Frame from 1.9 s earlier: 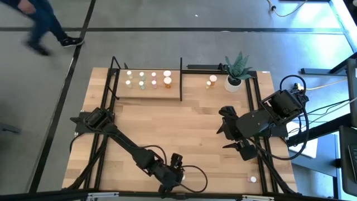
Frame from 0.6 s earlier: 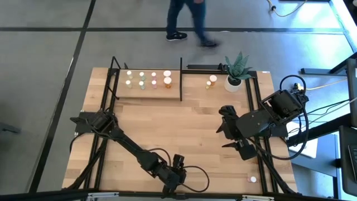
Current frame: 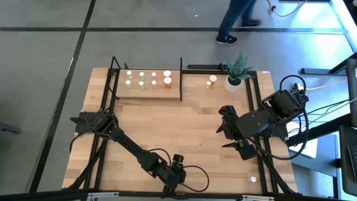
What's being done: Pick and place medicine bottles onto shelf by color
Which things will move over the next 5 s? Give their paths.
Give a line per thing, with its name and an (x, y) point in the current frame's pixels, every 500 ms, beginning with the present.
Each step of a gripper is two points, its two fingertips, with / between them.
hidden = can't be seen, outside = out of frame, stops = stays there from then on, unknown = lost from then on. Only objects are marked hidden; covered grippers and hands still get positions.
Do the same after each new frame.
green bottle with white cap: hidden hidden hidden (177, 160) (163, 128) hidden hidden hidden hidden hidden hidden
robot's left gripper: (185, 173)/(183, 181) (184, 175)/(183, 180) (184, 175)/(183, 180) (183, 164)/(182, 169) (166, 123)/(168, 128) (147, 98)/(151, 101) (137, 94)/(141, 96) (138, 96)/(142, 98) (140, 91)/(144, 93) stops
robot's right gripper: (223, 147)/(217, 133) (223, 147)/(217, 133) (223, 147)/(217, 134) (223, 147)/(217, 134) (219, 140)/(215, 127) (208, 124)/(208, 110) (205, 114)/(206, 101) (202, 106)/(204, 93) (200, 102)/(203, 90) stops

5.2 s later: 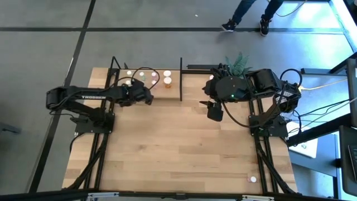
robot's left gripper: (140, 90)/(144, 91) (141, 90)/(145, 92) (141, 90)/(145, 92) (141, 90)/(144, 92) (140, 90)/(145, 91) (140, 90)/(145, 92) (140, 89)/(145, 91) (139, 85)/(143, 87) (148, 89)/(151, 94) (155, 109)/(156, 115) (166, 121)/(166, 128)
robot's right gripper: (200, 102)/(203, 90) (200, 102)/(203, 90) (200, 102)/(203, 90) (200, 102)/(203, 90) (200, 102)/(203, 90) (200, 102)/(203, 90) (200, 102)/(203, 90) (201, 102)/(204, 90) (210, 119)/(208, 107) (224, 140)/(220, 127) (243, 158)/(241, 145)

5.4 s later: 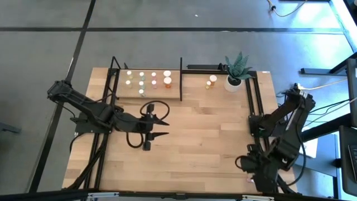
robot's right gripper: (251, 178)/(248, 166) (254, 182)/(253, 171) (253, 183)/(251, 172) (256, 186)/(253, 175) (255, 186)/(252, 175) (253, 185)/(251, 176) (252, 183)/(251, 178) (243, 178)/(244, 173) (221, 159)/(222, 155) (199, 131)/(200, 127) (189, 126)/(190, 122)

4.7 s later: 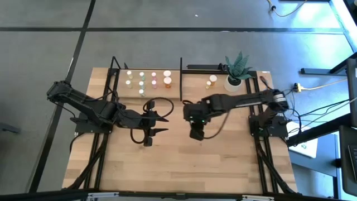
robot's left gripper: (169, 122)/(168, 129) (163, 122)/(163, 129) (162, 122)/(162, 129) (162, 122)/(162, 129) (162, 122)/(162, 129) (160, 122)/(161, 128) (157, 122)/(157, 128) (174, 125)/(173, 131) (185, 123)/(185, 129) stops
robot's right gripper: (193, 128)/(194, 124) (188, 126)/(188, 123) (185, 128)/(186, 124) (184, 128)/(185, 124) (184, 130)/(185, 123) (181, 127)/(182, 120) (186, 126)/(186, 118) (196, 122)/(197, 113) (203, 127)/(203, 118) stops

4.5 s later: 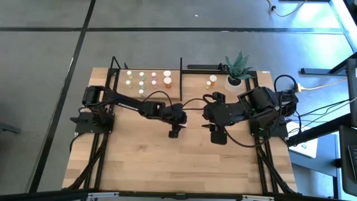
pink bottle with white cap: (185, 126) (185, 126) (185, 126) (185, 126) (185, 126) (185, 126) (185, 126) (183, 123) (171, 109) hidden hidden
robot's left gripper: (187, 122)/(186, 127) (186, 123)/(186, 128) (185, 121)/(185, 126) (185, 120)/(185, 127) (185, 122)/(184, 129) (186, 122)/(186, 129) (186, 123)/(186, 127) (185, 123)/(185, 127) (174, 109)/(175, 112) (158, 92)/(160, 95) (153, 89)/(156, 91)
robot's right gripper: (203, 126)/(203, 116) (201, 126)/(202, 117) (200, 127)/(200, 117) (200, 127)/(200, 117) (199, 127)/(200, 117) (198, 127)/(198, 117) (198, 127)/(198, 117) (198, 127)/(198, 117) (197, 127)/(197, 117) (190, 112)/(193, 102) (188, 112)/(191, 103)

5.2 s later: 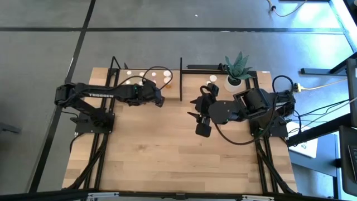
robot's left gripper: (153, 92)/(156, 93) (152, 92)/(155, 93) (154, 93)/(156, 95) (153, 91)/(156, 92) (153, 91)/(156, 93) (153, 91)/(156, 93) (153, 90)/(156, 91) (152, 90)/(157, 92) (152, 89)/(157, 91) (156, 88)/(161, 91) (167, 93)/(169, 99)

